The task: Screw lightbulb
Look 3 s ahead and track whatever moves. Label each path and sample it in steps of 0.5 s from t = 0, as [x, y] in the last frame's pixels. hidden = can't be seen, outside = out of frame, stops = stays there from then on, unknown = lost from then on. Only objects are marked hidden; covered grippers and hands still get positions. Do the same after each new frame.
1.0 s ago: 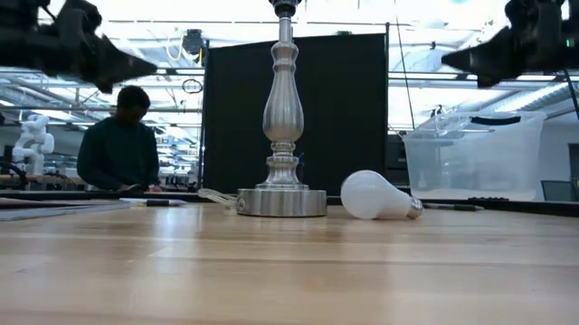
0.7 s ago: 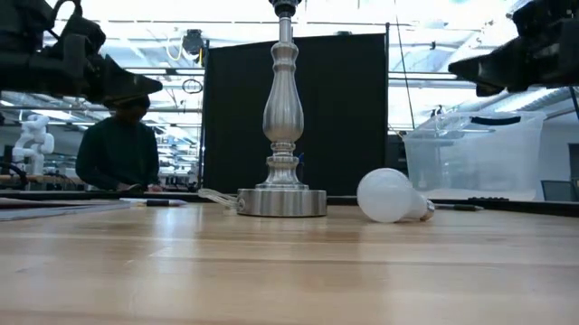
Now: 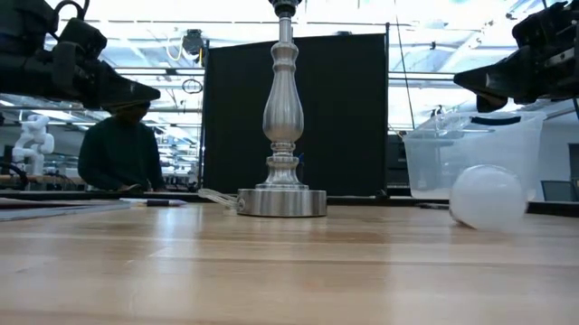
white light bulb: [489, 198] [529, 200] [544, 200] stops

